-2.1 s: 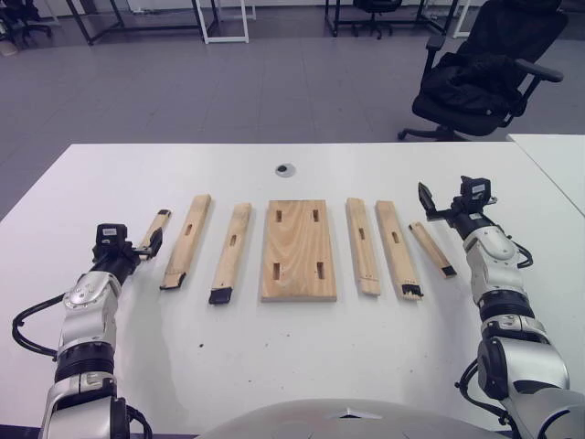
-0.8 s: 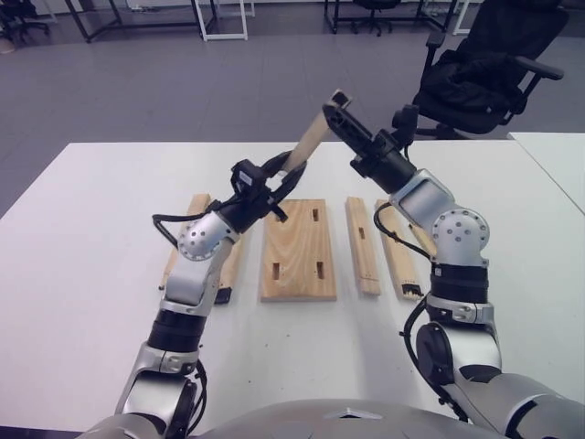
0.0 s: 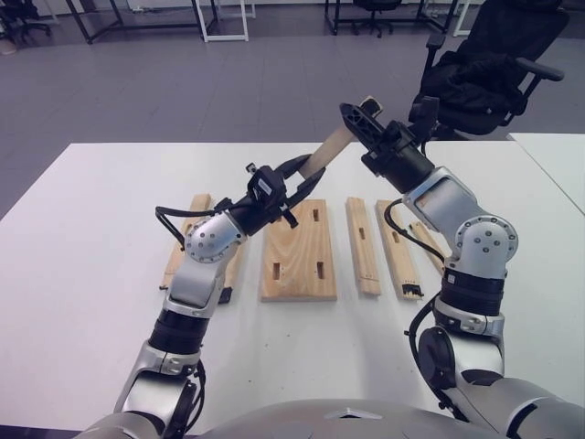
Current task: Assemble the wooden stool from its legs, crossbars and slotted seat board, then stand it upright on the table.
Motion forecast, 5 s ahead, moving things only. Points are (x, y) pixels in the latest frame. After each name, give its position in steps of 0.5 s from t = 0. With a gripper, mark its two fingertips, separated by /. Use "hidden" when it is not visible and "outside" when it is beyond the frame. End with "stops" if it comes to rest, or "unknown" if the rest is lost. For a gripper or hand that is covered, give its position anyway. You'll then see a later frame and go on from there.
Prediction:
short wooden crossbar with black taped ends: (339, 140) (396, 214) (388, 216) (381, 215) (373, 216) (373, 216) (377, 213) (345, 188) (314, 180) (299, 203) (275, 255)
plain slotted wooden leg: (363, 246) (363, 246) (363, 246) (366, 246) (368, 248) (368, 248) (373, 244) (327, 203) (286, 188) (271, 215) (227, 240)
slotted wooden leg with frayed black tape: (399, 250) (399, 250) (399, 250) (399, 250) (399, 250) (399, 250) (404, 250) (409, 250) stops
left gripper: (313, 155)/(325, 168) (226, 170)/(252, 179) (230, 176)/(257, 184) (233, 177)/(259, 185) (232, 177)/(258, 185) (229, 171)/(255, 180) (228, 168)/(254, 176) (254, 159)/(270, 160) (264, 164)/(273, 160) (240, 189)/(249, 184) (201, 215)/(212, 209)
right gripper: (341, 104)/(356, 102) (399, 191)/(413, 191) (392, 193)/(406, 193) (380, 194)/(393, 193) (362, 201)/(382, 199) (355, 224)/(386, 216) (361, 241)/(387, 231) (328, 218)/(351, 204) (297, 214)/(316, 191) (302, 240)/(317, 210) (331, 250)/(351, 220)

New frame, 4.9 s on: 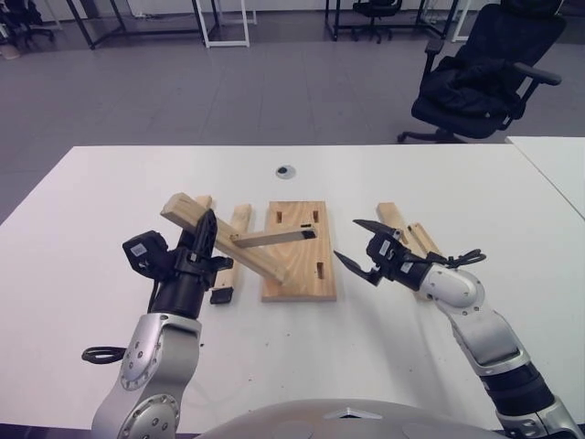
short wooden crossbar with black taped ends: (274, 237) (280, 327) (282, 338) (282, 338) (282, 338) (282, 338) (282, 338) (282, 338) (300, 284) (324, 188) (354, 149)
plain slotted wooden leg: (228, 241) (222, 237) (214, 235) (222, 235) (243, 227) (265, 212) (275, 212) stops
slotted wooden seat board: (298, 250) (295, 251) (292, 252) (292, 252) (297, 248) (312, 236) stops
left gripper: (201, 215)/(212, 209) (199, 216)/(210, 209) (189, 212)/(201, 206) (201, 213)/(215, 207) (226, 203)/(249, 199) (243, 182)/(281, 179) (256, 254)/(289, 292) (270, 319)/(281, 358) (286, 281)/(295, 304) (304, 192)/(317, 208) (331, 151)/(345, 172)
right gripper: (334, 251)/(353, 220) (321, 248)/(342, 217) (307, 275)/(320, 241) (312, 278)/(325, 246) (324, 264)/(340, 235) (347, 241)/(370, 217) (361, 226)/(387, 204) (360, 224)/(384, 201) (365, 204)/(388, 191) (407, 144)/(417, 144) (386, 110)/(399, 105)

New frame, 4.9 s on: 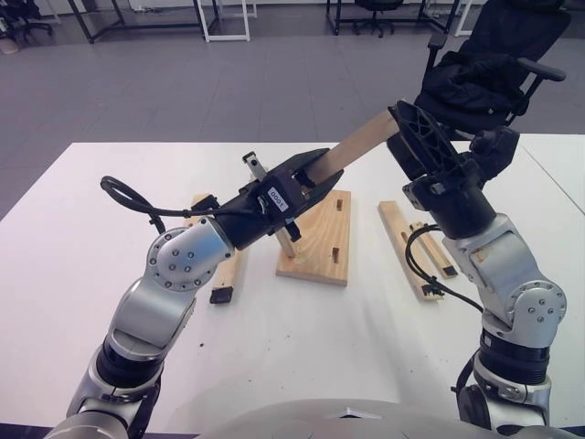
short wooden crossbar with black taped ends: (353, 147) (360, 156) (364, 190) (361, 221) (360, 230) (220, 95) (166, 127) (200, 213) (208, 221) (212, 228) (216, 231)
slotted wooden leg with black taped end: (231, 253) (231, 253) (231, 253) (231, 253) (231, 253) (231, 253) (231, 253) (232, 253) (230, 255) (226, 262) (224, 266)
left gripper: (330, 149)/(344, 170) (336, 159)/(350, 179) (335, 163)/(367, 205) (356, 207)/(371, 234) (363, 225)/(371, 242) outside (193, 208)/(201, 202) (200, 212)/(208, 207) (207, 219)/(216, 215) (210, 226)/(220, 223) (214, 231)/(224, 229)
right gripper: (388, 108)/(400, 102) (377, 117)/(392, 118) (356, 166)/(361, 156) (345, 217)/(345, 204) (337, 237)/(332, 217) (403, 154)/(406, 137) (419, 147)/(433, 141) (392, 185)/(408, 183) (385, 192)/(401, 190) (386, 192)/(402, 189) (387, 185)/(402, 183)

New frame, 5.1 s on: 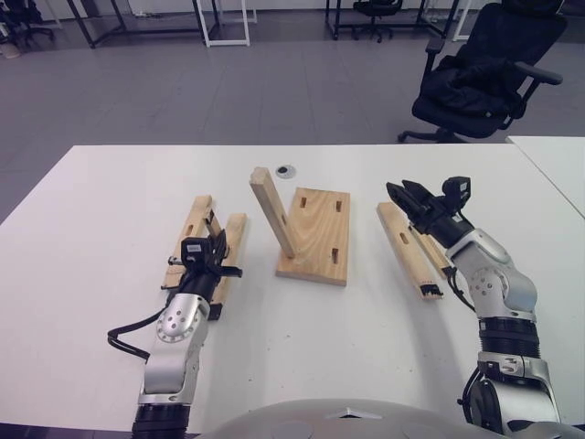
short wooden crossbar with black taped ends: (216, 231) (212, 233) (211, 233) (211, 232) (227, 184) (275, 10) (295, 25) (365, 39) (393, 147) (373, 192) (380, 192)
plain slotted wooden leg: (273, 212) (273, 212) (273, 212) (273, 212) (273, 212) (273, 212) (273, 212) (273, 212) (276, 213) (291, 219) (299, 222)
slotted wooden leg with black taped end: (224, 266) (220, 265) (218, 265) (219, 263) (236, 216) (294, 50) (325, 61) (371, 79) (410, 178) (400, 213) (417, 205)
slotted wooden seat board: (315, 234) (315, 234) (315, 234) (315, 234) (315, 234) (315, 234) (315, 234) (315, 234) (317, 234) (326, 236) (330, 237)
left gripper: (214, 231)/(224, 229) (202, 230)/(227, 230) (203, 243)/(236, 251) (196, 269)/(231, 279) (211, 230)/(236, 238) (259, 75)/(289, 94) (272, 90)/(300, 115) (253, 99)/(285, 131) (211, 177)/(247, 203) (265, 237)/(291, 265) (271, 243)/(297, 270)
right gripper: (387, 182)/(402, 180) (386, 183)/(402, 180) (386, 182)/(401, 179) (386, 182)/(401, 180) (375, 147)/(391, 146) (337, 0)/(352, 0) (375, 0)/(393, 0) (425, 26)/(445, 26) (450, 137)/(464, 137) (429, 169)/(443, 169) (439, 158)/(455, 160)

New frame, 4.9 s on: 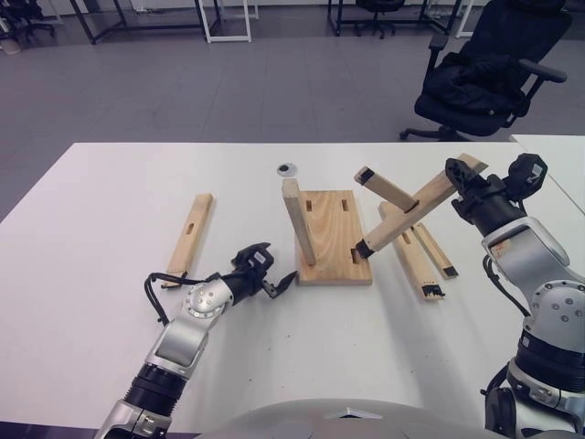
short wooden crossbar with black taped ends: (387, 189) (354, 204) (348, 208) (341, 210) (341, 211) (342, 216) (343, 217) (344, 215) (344, 214) (346, 213) (351, 209)
slotted wooden leg with black taped end: (421, 205) (399, 204) (396, 206) (389, 207) (389, 209) (390, 212) (390, 212) (389, 210) (389, 208) (390, 207) (396, 205)
left gripper: (271, 243)/(297, 271) (271, 241)/(299, 267) (214, 172)/(256, 185) (220, 123)/(271, 133) (247, 122)/(300, 140) (256, 124)/(307, 142) (258, 122)/(309, 140) (259, 120)/(311, 139) (259, 117)/(313, 138) (260, 115)/(315, 138) (265, 109)/(320, 132)
right gripper: (447, 159)/(462, 160) (409, 154)/(427, 157) (405, 157)/(425, 162) (395, 160)/(415, 165) (395, 163)/(415, 168) (396, 169)/(417, 174) (392, 174)/(415, 178) (385, 179)/(413, 181) (378, 185)/(410, 184) (384, 124)/(420, 107) (367, 160)/(373, 131)

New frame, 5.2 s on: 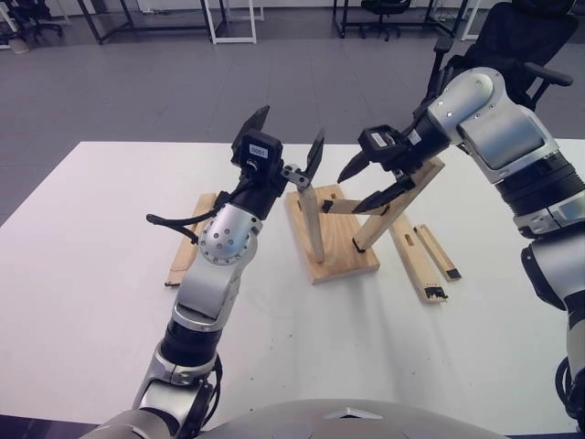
short wooden crossbar with black taped ends: (355, 207) (356, 212) (357, 216) (358, 216) (360, 219) (361, 225) (334, 219) (331, 218) (329, 208) (323, 208) (317, 209)
plain slotted wooden leg: (312, 221) (312, 221) (312, 221) (314, 221) (315, 221) (315, 221) (288, 215) (286, 215) (286, 201) (279, 200) (273, 200)
slotted wooden leg with black taped end: (399, 204) (402, 208) (404, 209) (404, 209) (405, 210) (407, 213) (383, 209) (380, 209) (377, 199) (372, 201) (367, 204)
slotted wooden seat board: (330, 233) (330, 233) (330, 233) (331, 233) (333, 234) (335, 235) (319, 229) (317, 229) (318, 219) (315, 219) (311, 219)
left gripper: (269, 105)/(324, 128) (271, 105)/(325, 127) (272, 105)/(326, 127) (272, 107)/(327, 129) (275, 108)/(329, 130) (278, 109)/(332, 130) (186, 68)/(251, 83) (225, 193)/(273, 196) (223, 172)/(274, 180) (194, 110)/(252, 122) (166, 48)/(230, 63)
right gripper: (352, 212)/(337, 182) (362, 239)/(342, 205) (353, 215)/(336, 179) (346, 185)/(356, 160) (337, 187)/(365, 169) (325, 200)/(353, 184) (346, 91)/(384, 69) (395, 190)/(426, 174) (393, 186)/(423, 172) (406, 133)/(440, 121) (419, 81)/(456, 71)

